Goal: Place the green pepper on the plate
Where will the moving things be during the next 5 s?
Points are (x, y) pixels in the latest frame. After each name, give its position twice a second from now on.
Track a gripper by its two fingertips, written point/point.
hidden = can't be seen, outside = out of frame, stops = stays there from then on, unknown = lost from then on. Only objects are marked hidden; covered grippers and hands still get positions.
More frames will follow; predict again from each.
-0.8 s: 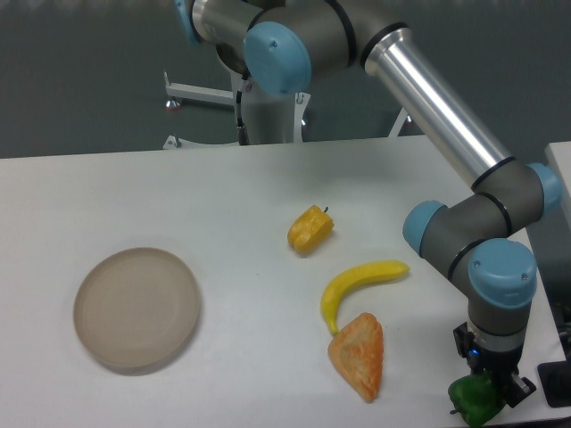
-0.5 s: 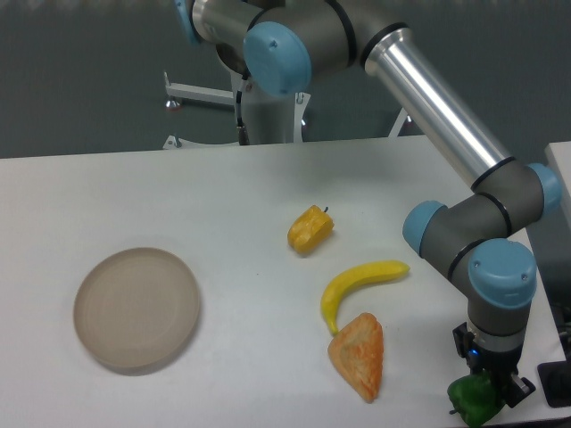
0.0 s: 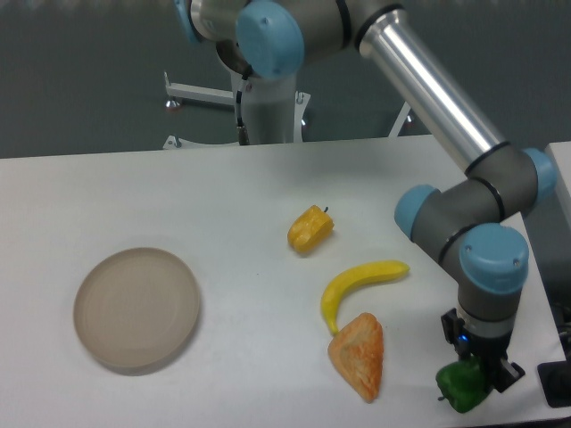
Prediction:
green pepper: (464, 384) (397, 338) (306, 297) (221, 285) (185, 287) (162, 292) (139, 297) stops
gripper: (487, 386)/(473, 372) (425, 332)/(410, 320) (327, 290)/(312, 281) (231, 272)/(215, 266) (178, 291)/(163, 285) (158, 290)/(142, 285) (154, 289)/(138, 284) (153, 290)/(135, 284) (155, 291)/(135, 284) (165, 292)/(124, 278) (221, 293)/(172, 281)

